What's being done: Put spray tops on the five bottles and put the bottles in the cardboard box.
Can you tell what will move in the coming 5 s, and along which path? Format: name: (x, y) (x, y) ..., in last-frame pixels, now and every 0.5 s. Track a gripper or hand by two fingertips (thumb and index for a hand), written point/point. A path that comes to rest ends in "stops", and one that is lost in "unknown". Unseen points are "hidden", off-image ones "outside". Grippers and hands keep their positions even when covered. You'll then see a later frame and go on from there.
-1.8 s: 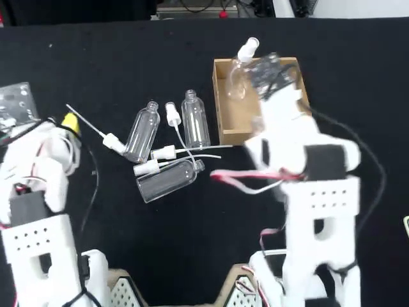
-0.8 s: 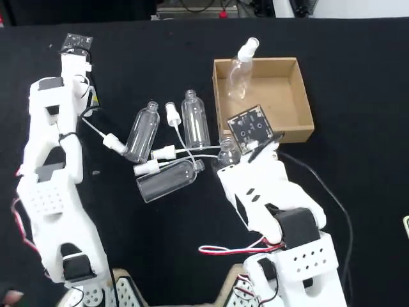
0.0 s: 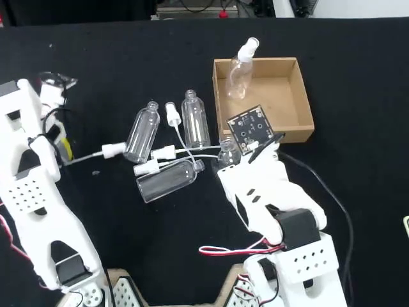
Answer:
clear plastic bottle: (235, 175) (235, 175) (235, 175) (235, 175) (235, 175) (235, 175) (219, 177) (214, 173) stops
white spray top with tube: (99, 153) (99, 157) (99, 157) (99, 157) (100, 157) (86, 145) hidden (139, 69) (167, 72) (194, 75) (216, 82)
left gripper: (63, 161)/(69, 162) (31, 168)/(39, 168) (91, 157)/(104, 168) (107, 145)/(118, 168) (111, 147)/(119, 164) (96, 138)/(103, 149) (77, 106)/(89, 112) (138, 47)/(160, 51) (167, 50)/(188, 55) (195, 53)/(216, 59) (218, 59)/(238, 67)
right gripper: (216, 162)/(243, 152) (216, 162)/(243, 152) (216, 162)/(243, 152) (216, 162)/(243, 152) (216, 162)/(243, 152) (216, 162)/(243, 152) (196, 165)/(223, 150) (189, 162)/(214, 146) stops

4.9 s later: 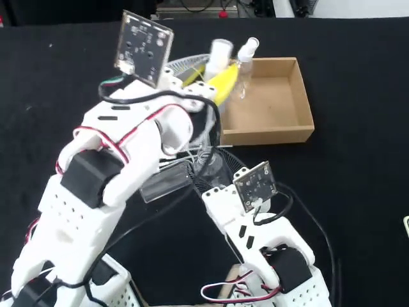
clear plastic bottle: (212, 174) (212, 174) (212, 174) (212, 174) (212, 174) (217, 171) (244, 157) (270, 142) (277, 117) (284, 92) (289, 72)
white spray top with tube: (216, 78) (215, 97) (206, 129) (202, 147) (204, 150) (213, 153) (245, 139) (277, 124) (283, 100) (289, 76) (293, 57)
left gripper: (218, 55)/(238, 63) (216, 76)/(236, 85) (204, 98)/(232, 111) (181, 103)/(218, 117) (166, 96)/(202, 106) (173, 111)/(206, 125) (157, 122)/(179, 129) (141, 132)/(151, 133) (143, 139)/(152, 140) (144, 145)/(153, 146) (146, 150)/(154, 152)
right gripper: (187, 164)/(213, 148) (187, 164)/(213, 148) (187, 164)/(213, 148) (187, 164)/(213, 148) (187, 164)/(213, 148) (193, 160)/(220, 145) (221, 140)/(255, 132) (250, 120)/(291, 119) (260, 95)/(297, 95) (269, 70)/(303, 71) (277, 50)/(307, 52)

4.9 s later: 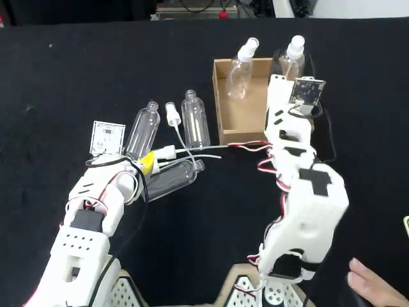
right gripper: (277, 50)/(307, 52) (277, 51)/(306, 53) (277, 53)/(305, 55) (277, 49)/(304, 51) (278, 49)/(310, 52) (281, 49)/(317, 55) (282, 49)/(324, 56) (282, 52)/(329, 61) (281, 54)/(332, 66) (282, 57)/(333, 69) (282, 60)/(333, 72)
human hand on the right: (339, 306)/(349, 274) (331, 299)/(352, 276) (323, 291)/(354, 278) (317, 282)/(349, 272) (315, 283)/(340, 266) (313, 285)/(331, 261) (312, 287)/(324, 256) (310, 288)/(322, 260) (312, 290)/(323, 263) (314, 292)/(325, 264) (316, 292)/(328, 263)

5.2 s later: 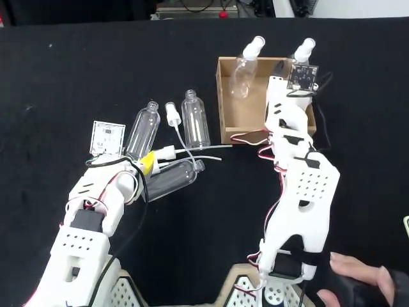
clear plastic bottle: (293, 77) (293, 78) (293, 78) (293, 78) (294, 81) (294, 82) (294, 82) stops
right gripper: (282, 60)/(333, 72) (284, 57)/(336, 69) (284, 57)/(336, 69) (284, 58)/(336, 70) (286, 52)/(341, 65) (288, 56)/(344, 69) (289, 56)/(344, 70) (290, 58)/(346, 72) (293, 64)/(350, 79) (295, 70)/(354, 87) (310, 63)/(347, 68)
human hand on the right: (318, 292)/(331, 262) (323, 294)/(336, 263) (324, 294)/(337, 263) (327, 299)/(340, 269) (337, 306)/(348, 276) (341, 306)/(350, 288) (342, 306)/(351, 291) (347, 306)/(353, 299) outside outside outside

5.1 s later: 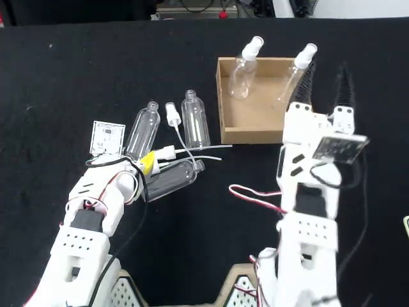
clear plastic bottle: (169, 180) (169, 180) (169, 180) (169, 180) (168, 185) (166, 197) (166, 201) (168, 211) (170, 214) stops
left gripper: (146, 150)/(154, 152) (146, 150)/(154, 152) (135, 147)/(142, 148) (124, 144)/(131, 144) (118, 143)/(125, 142) (120, 143)/(127, 143) (121, 143)/(128, 143) (121, 143)/(128, 143) (128, 146)/(135, 146) (135, 167)/(143, 169) (140, 201)/(147, 203)
right gripper: (314, 61)/(345, 63) (239, 130)/(266, 128) (215, 147)/(239, 145) (191, 164)/(212, 161) (177, 176)/(195, 173) (177, 182)/(194, 178) (167, 189)/(183, 185) (162, 185)/(179, 182) (177, 197)/(191, 191) (191, 205)/(204, 197) (199, 199)/(212, 192)

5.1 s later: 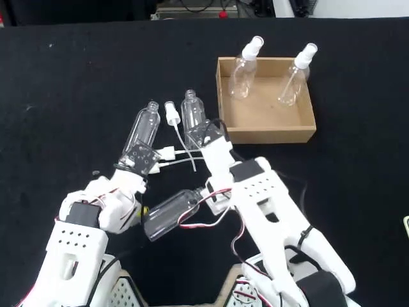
clear plastic bottle: (173, 213) (189, 226) (190, 228) (183, 226) (174, 224) (172, 224) (171, 226) (203, 208) (249, 180) hidden hidden
left gripper: (141, 207)/(148, 210) (168, 224)/(174, 228) (172, 201)/(178, 205) (124, 175)/(130, 176) (64, 151)/(70, 149) stops
right gripper: (201, 198)/(214, 191) (201, 200)/(214, 192) (205, 194)/(221, 189) (185, 203)/(210, 203) (160, 216)/(194, 221) (158, 215)/(193, 219) (158, 218)/(186, 222) (190, 200)/(218, 202) (252, 179)/(279, 181) (293, 195)/(319, 200) (325, 207)/(350, 216)

